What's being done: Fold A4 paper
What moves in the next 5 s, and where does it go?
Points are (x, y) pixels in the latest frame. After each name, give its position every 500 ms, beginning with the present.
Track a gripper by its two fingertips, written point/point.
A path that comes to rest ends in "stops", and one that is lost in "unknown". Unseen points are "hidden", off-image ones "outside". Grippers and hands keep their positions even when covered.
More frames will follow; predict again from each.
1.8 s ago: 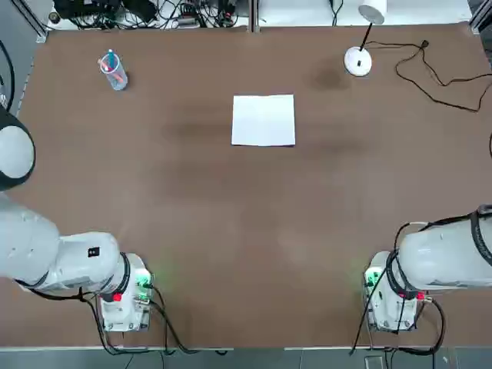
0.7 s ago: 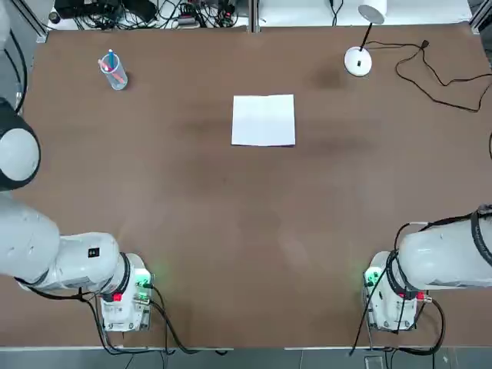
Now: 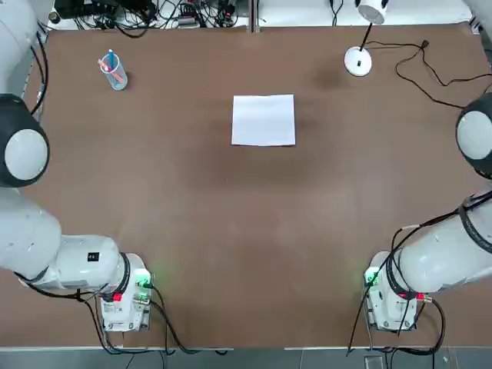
left gripper: (132, 22)/(149, 21) (179, 50)/(189, 49) (215, 76)/(220, 75) (228, 91)/(232, 90) (234, 100)/(237, 99) (236, 106)/(239, 106) stops
right gripper: (357, 7)/(383, 8) (335, 43)/(354, 44) (321, 77)/(333, 77) (320, 93)/(325, 94) (317, 104)/(319, 104) (312, 118)/(315, 118) (306, 126)/(308, 127) (298, 126)/(301, 131) (296, 125)/(298, 131) (295, 123)/(297, 129) (293, 121)/(295, 126)

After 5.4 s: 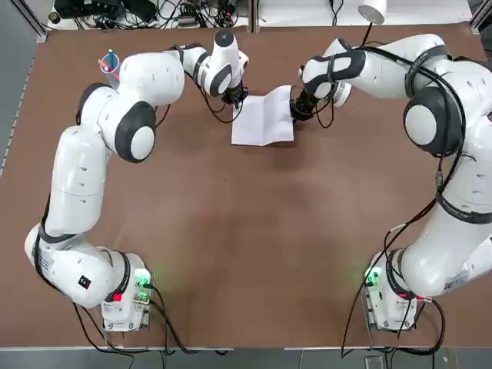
white paper sheet: (263, 118) (262, 118) (261, 118) (258, 117) (255, 116) (252, 115) (250, 115) (248, 113) (248, 113) (248, 117) (248, 118)
left gripper: (237, 108)/(240, 108) (237, 108)/(240, 108) (237, 108)/(240, 108) (237, 108)/(240, 108) (237, 108)/(240, 108) (237, 108)/(240, 108) (237, 108)/(240, 108) (237, 108)/(240, 108) (231, 102)/(235, 101) (224, 91)/(230, 89) (209, 80)/(220, 76)
right gripper: (292, 119)/(294, 125) (290, 117)/(292, 123) (288, 115)/(290, 120) (281, 113)/(282, 118) (273, 111)/(275, 115) (265, 109)/(268, 113) (262, 117)/(264, 121) (258, 129)/(260, 132) (258, 133)/(259, 136) (257, 137)/(259, 139) (256, 137)/(259, 140)

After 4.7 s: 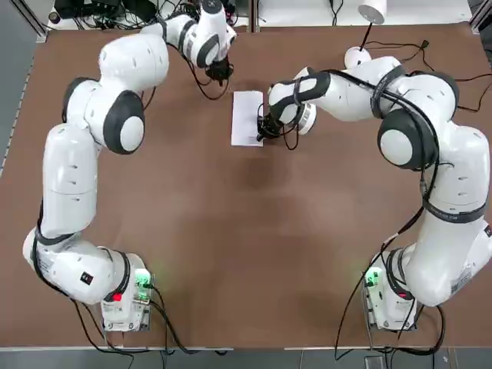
left gripper: (221, 86)/(228, 83) (201, 76)/(214, 72) (183, 63)/(202, 56) (174, 58)/(194, 51) (152, 38)/(172, 32) (108, 27)/(128, 22) (72, 15)/(94, 12) (65, 17)/(85, 13) (72, 23)/(94, 19) (79, 27)/(101, 23) (79, 27)/(101, 23)
right gripper: (257, 138)/(259, 141) (256, 136)/(258, 139) (255, 129)/(256, 132) (255, 124)/(257, 127) (255, 116)/(258, 119) (256, 111)/(258, 113) (256, 102)/(258, 105) (256, 97)/(258, 100) (257, 90)/(260, 93) (271, 79)/(273, 83) (302, 66)/(305, 70)

